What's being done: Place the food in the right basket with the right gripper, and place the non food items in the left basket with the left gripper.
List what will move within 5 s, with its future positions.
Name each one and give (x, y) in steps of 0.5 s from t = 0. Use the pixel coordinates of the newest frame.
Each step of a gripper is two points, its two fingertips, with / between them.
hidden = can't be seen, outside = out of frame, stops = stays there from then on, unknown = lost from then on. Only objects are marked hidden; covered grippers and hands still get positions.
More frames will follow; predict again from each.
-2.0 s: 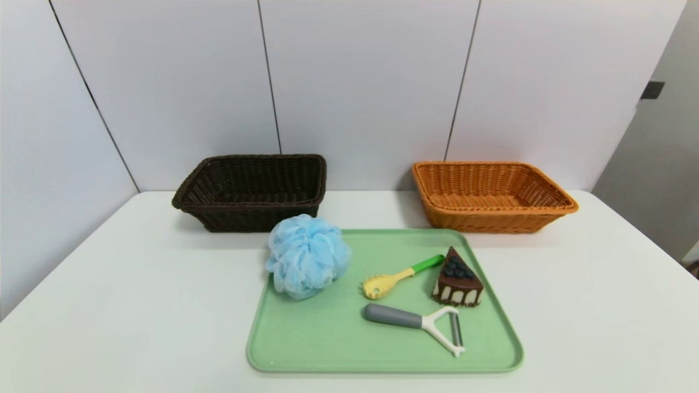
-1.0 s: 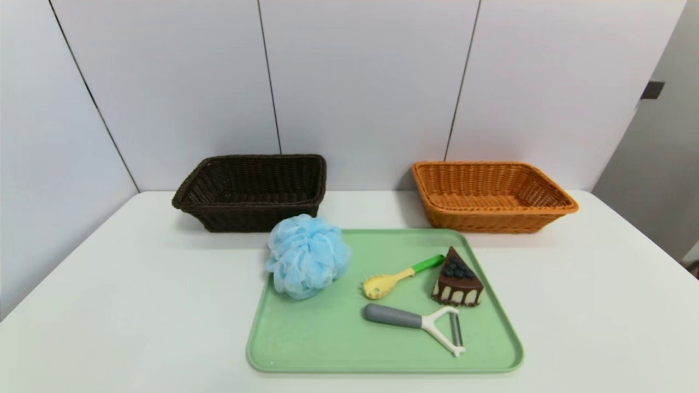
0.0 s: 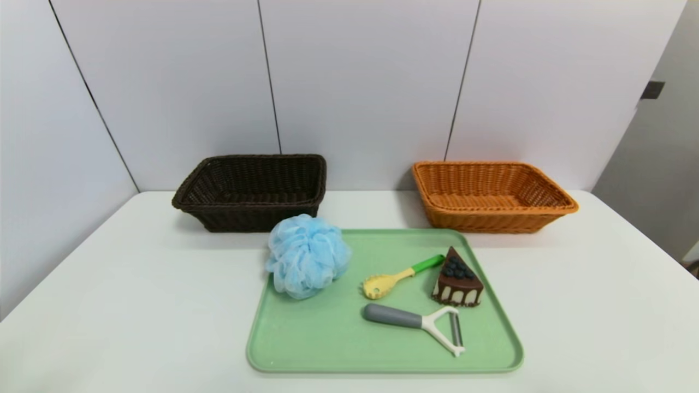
blue bath pouf: (308, 255) (308, 255) (308, 255) (308, 255) (308, 255) (308, 255) (311, 257) (310, 258) (310, 257) (306, 257) (296, 247)
robot's left gripper: outside (32, 262)/(104, 265) (152, 251)/(212, 264) (234, 235)/(294, 239) (274, 230)/(333, 233) (274, 234)/(331, 240) (284, 243)/(337, 247) (288, 249)/(337, 254) (301, 249)/(320, 250) (300, 244)/(306, 244) (289, 229)/(294, 229)
robot's right gripper: outside (674, 259)/outside (596, 248)/(654, 234) (546, 230)/(597, 213) (534, 230)/(583, 214) (534, 239)/(584, 223) (536, 247)/(586, 230) stops

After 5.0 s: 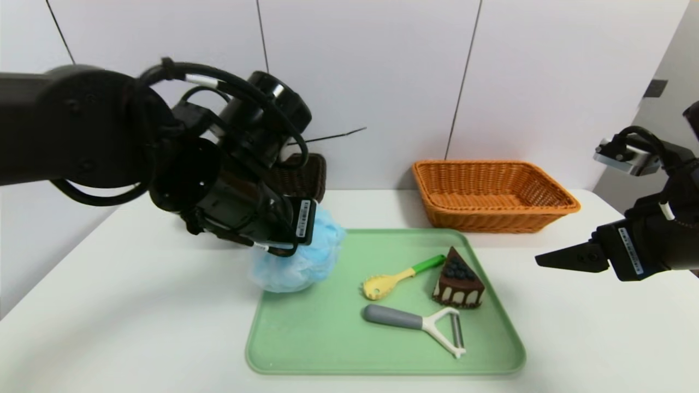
blue bath pouf: (296, 247) (284, 181) (245, 143) (226, 166) (227, 178) (230, 186) (230, 186) hidden hidden (230, 186) (230, 186)
robot's left gripper: (289, 229)/(294, 229) (277, 166)/(282, 166) (236, 134)/(240, 134) (217, 156)/(221, 156) (207, 162)/(230, 161) (192, 153)/(232, 150) (192, 148)/(245, 143) (222, 203)/(285, 202) (232, 230)/(298, 230) (237, 235)/(305, 237) (240, 236)/(308, 240)
robot's right gripper: (539, 251)/(588, 234) (539, 250)/(588, 233) (541, 252)/(590, 235) (544, 260)/(593, 242) (547, 260)/(596, 243) (547, 259)/(597, 243) (543, 254)/(594, 241) (526, 247)/(577, 237) (490, 252)/(540, 237) (469, 253)/(519, 241) (453, 264)/(502, 252)

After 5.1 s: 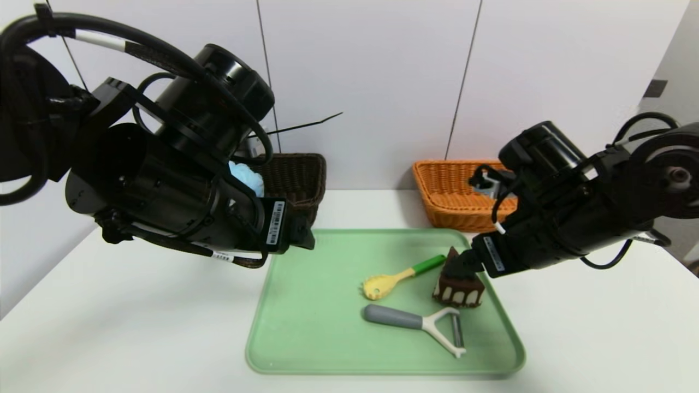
chocolate cake slice: (458, 281) (458, 281) (462, 280) (464, 275) (475, 240) (496, 184) (487, 168) (484, 175) (490, 190) (502, 197) (499, 199)
robot's left gripper: (240, 236)/(308, 240) (242, 238)/(310, 243) (243, 238)/(311, 242) (243, 237)/(311, 242) (241, 236)/(310, 240) (241, 235)/(310, 240) (242, 236)/(311, 241) (242, 235)/(311, 240) (243, 235)/(311, 239) (241, 233)/(310, 238) (252, 223)/(322, 227)
robot's right gripper: (449, 266)/(498, 254) (433, 274)/(479, 262) (438, 277)/(467, 269) (443, 273)/(464, 267) (456, 235)/(478, 231) (477, 177)/(500, 175) (473, 157)/(495, 157) (472, 166)/(492, 167) (464, 171)/(496, 172) (466, 167)/(506, 169) (497, 146)/(548, 149)

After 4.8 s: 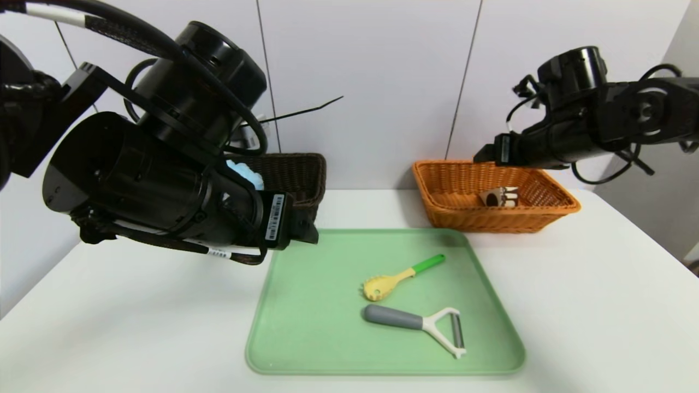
robot's left gripper: (243, 229)/(312, 233) (274, 208)/(341, 218) (316, 193)/(378, 210) (375, 203)/(430, 232) (394, 232)/(443, 267) (401, 242)/(442, 281) (400, 243)/(438, 281) (391, 245)/(427, 281) (390, 249)/(426, 284) (395, 254)/(419, 278) (406, 264)/(408, 266)
robot's right gripper: (480, 154)/(526, 156) (534, 142)/(595, 146) (579, 174)/(649, 179) (581, 188)/(650, 194) (578, 196)/(646, 204) (577, 201)/(644, 209) (576, 214)/(642, 223) (574, 218)/(639, 227) (572, 219)/(637, 228) (567, 213)/(629, 222) (567, 214)/(630, 223)

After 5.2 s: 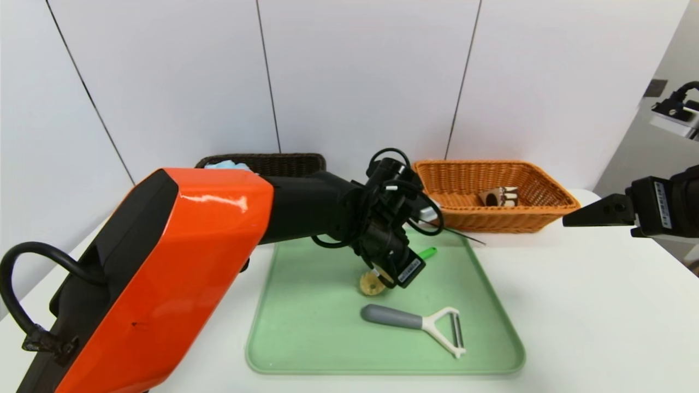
yellow and green pasta spoon: (395, 271) (393, 235) (332, 170) (313, 182) (294, 194) (278, 203) hidden hidden hidden hidden hidden
robot's left gripper: (405, 262)/(408, 265) (406, 226)/(409, 229) (343, 161)/(346, 162) (289, 145)/(291, 146) (283, 159)/(285, 160) (272, 157)/(294, 166) (282, 136)/(318, 146) (347, 171)/(393, 190) (384, 236)/(424, 285) (396, 263)/(423, 326) (400, 283)/(424, 344)
robot's right gripper: (567, 214)/(630, 223) (567, 213)/(630, 222) (570, 218)/(633, 227) (572, 225)/(635, 233) (573, 228)/(636, 236) (573, 227)/(636, 235) (574, 226)/(637, 234) (576, 225)/(639, 234) (577, 226)/(640, 235) (577, 230)/(641, 239) (579, 231)/(643, 240)

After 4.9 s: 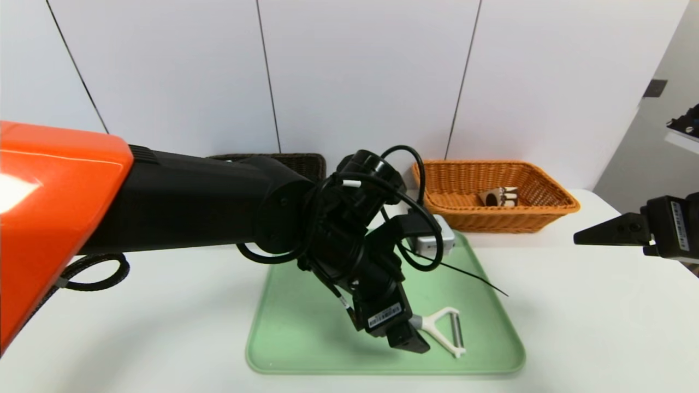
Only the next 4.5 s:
gray and white peeler: (416, 325) (416, 325) (416, 325) (416, 325) (416, 325) (416, 325) (414, 323) (403, 306) (370, 251) (337, 196)
robot's left gripper: (401, 278)/(425, 341) (401, 287)/(424, 347) (391, 282)/(415, 341) (388, 290)/(410, 349) (392, 294)/(414, 351) (393, 292)/(416, 348) (395, 300)/(408, 336) (399, 312)/(402, 320) (398, 286)/(402, 294) (345, 205)/(348, 212)

